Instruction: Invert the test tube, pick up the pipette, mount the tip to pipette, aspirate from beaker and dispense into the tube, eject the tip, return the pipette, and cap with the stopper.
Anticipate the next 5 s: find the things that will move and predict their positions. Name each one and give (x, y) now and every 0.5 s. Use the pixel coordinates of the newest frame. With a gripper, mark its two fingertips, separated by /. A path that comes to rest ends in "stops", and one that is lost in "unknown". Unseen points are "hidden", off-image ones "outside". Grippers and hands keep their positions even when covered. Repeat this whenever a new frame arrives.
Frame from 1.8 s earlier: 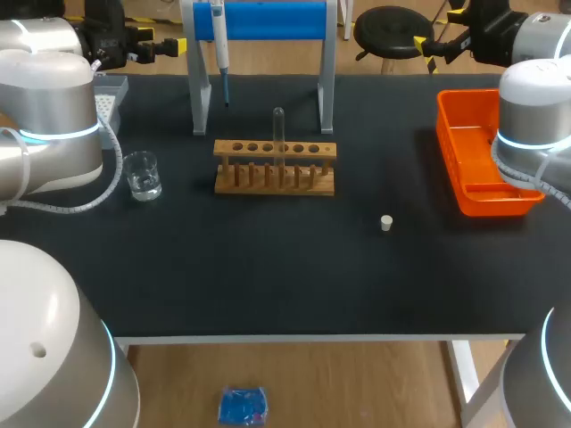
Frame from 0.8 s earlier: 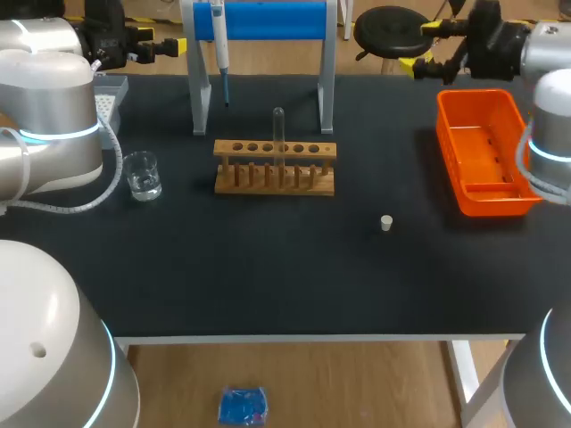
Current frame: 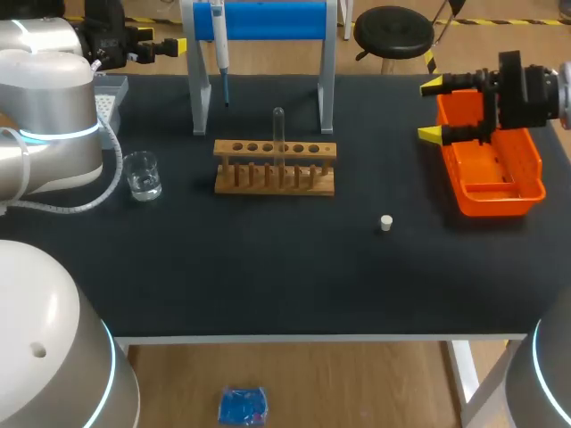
robot's left gripper: (155, 33)/(184, 42) (179, 59)/(206, 76) (206, 100)/(231, 130) (201, 119)/(224, 148) stops
robot's right gripper: (415, 131)/(417, 94) (415, 131)/(417, 94) (415, 131)/(417, 94) (415, 131)/(416, 94) (415, 132)/(416, 94) (381, 140)/(379, 101) (328, 138)/(323, 102) (293, 139)/(288, 106) (277, 134)/(272, 105) (265, 134)/(260, 112) (260, 126)/(259, 119)

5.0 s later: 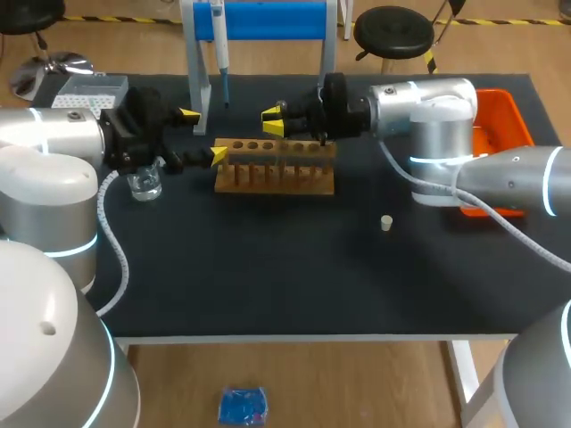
clear glass test tube: (281, 141) (281, 146) (281, 146) (281, 146) (282, 144) (282, 143) (283, 136) (284, 131) (285, 126) (285, 122) (286, 114)
robot's right gripper: (260, 126)/(259, 119) (264, 135)/(260, 111) (266, 131)/(263, 115) (268, 132)/(265, 120) (268, 130)/(267, 124) (268, 128)/(266, 121) (269, 121)/(268, 115) (271, 116)/(269, 109) (271, 108)/(270, 101) (270, 106)/(269, 98) (270, 96)/(268, 89)

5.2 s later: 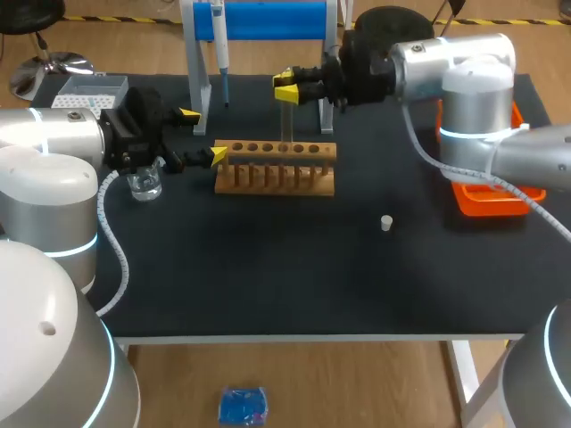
clear glass test tube: (286, 110) (294, 106) (294, 105) (287, 101) (285, 102) (287, 111) (293, 128) (296, 137) (301, 136) stops
robot's left gripper: (201, 119)/(224, 148) (201, 119)/(224, 148) (201, 119)/(224, 148) (201, 119)/(224, 148) (201, 119)/(224, 148) (201, 119)/(224, 148) (201, 119)/(224, 148) (201, 119)/(224, 148) (201, 119)/(224, 148) (205, 99)/(227, 135) (196, 106)/(213, 153)
robot's right gripper: (272, 90)/(270, 83) (277, 84)/(276, 77) (277, 82)/(276, 75) (272, 61)/(272, 60) (268, 59)/(268, 63) (269, 69)/(269, 77) (275, 92)/(275, 101) (278, 99)/(278, 108) (283, 99)/(282, 108) stops

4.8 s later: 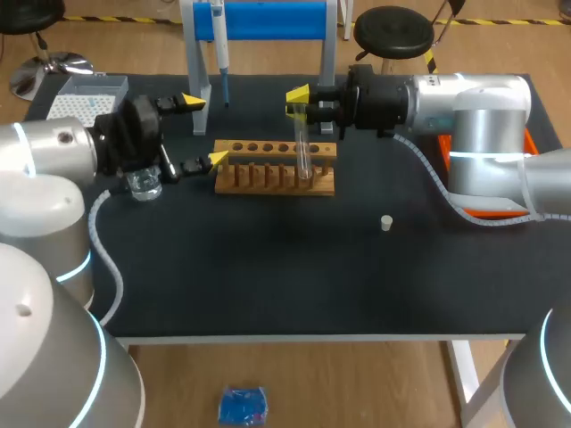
robot's left gripper: (206, 107)/(225, 150) (194, 105)/(207, 156) (228, 115)/(232, 166) (252, 121)/(247, 162) (268, 126)/(265, 166) (292, 125)/(287, 166) (313, 125)/(308, 165) (322, 142)/(320, 158) (322, 148)/(321, 159) stops
robot's right gripper: (283, 99)/(282, 108) (283, 98)/(283, 108) (283, 98)/(282, 107) (283, 98)/(282, 107) (283, 98)/(282, 108) (283, 98)/(282, 108) (283, 99)/(282, 108) (283, 98)/(282, 107) (283, 98)/(283, 107) (283, 96)/(282, 110) (284, 83)/(282, 122)

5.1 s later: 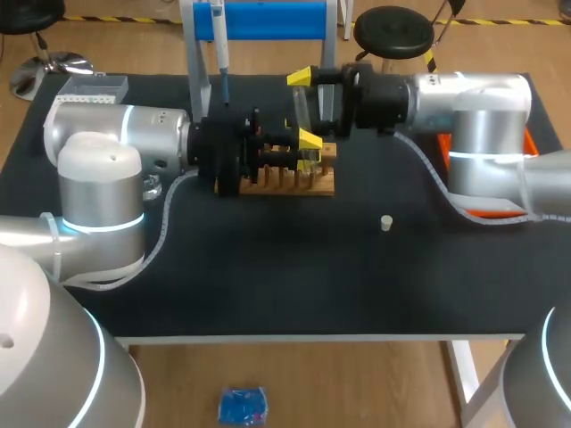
clear glass test tube: (304, 130) (304, 130) (304, 130) (304, 130) (304, 130) (304, 130) (304, 130) (304, 130) (303, 128) (308, 114) (302, 113)
robot's left gripper: (323, 148)/(321, 157) (323, 148)/(321, 157) (323, 148)/(321, 157) (323, 148)/(321, 157) (323, 148)/(321, 157) (323, 148)/(321, 157) (323, 148)/(321, 157) (323, 148)/(321, 157) (322, 146)/(321, 155) (320, 110)/(319, 122) (315, 106)/(316, 118)
robot's right gripper: (284, 81)/(282, 119) (341, 63)/(330, 85) (362, 116)/(354, 111) (358, 136)/(354, 110) (350, 152)/(346, 112) (343, 158)/(337, 119) (342, 156)/(340, 121) (336, 154)/(336, 121) stops

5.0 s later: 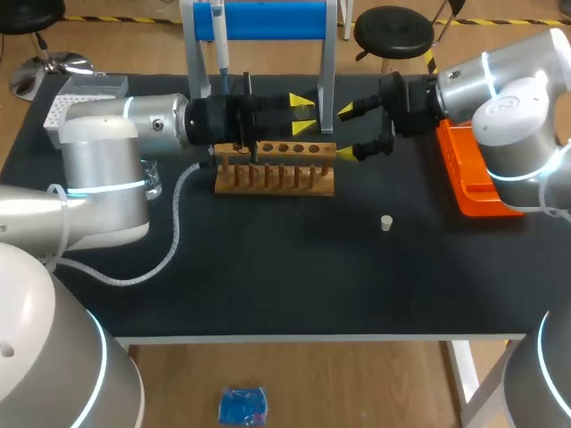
clear glass test tube: (302, 113) (300, 109) (286, 111) (282, 114) (285, 110) (288, 107) (289, 105) (287, 103) (284, 102) (281, 104) (279, 107)
robot's left gripper: (315, 106)/(316, 118) (315, 107)/(316, 119) (300, 81)/(302, 91) (294, 78)/(298, 85) (293, 73)/(298, 79) (296, 70)/(301, 76) (297, 61)/(302, 67) (295, 57)/(299, 64) (290, 63)/(293, 70) (286, 66)/(289, 73) (284, 70)/(287, 76)

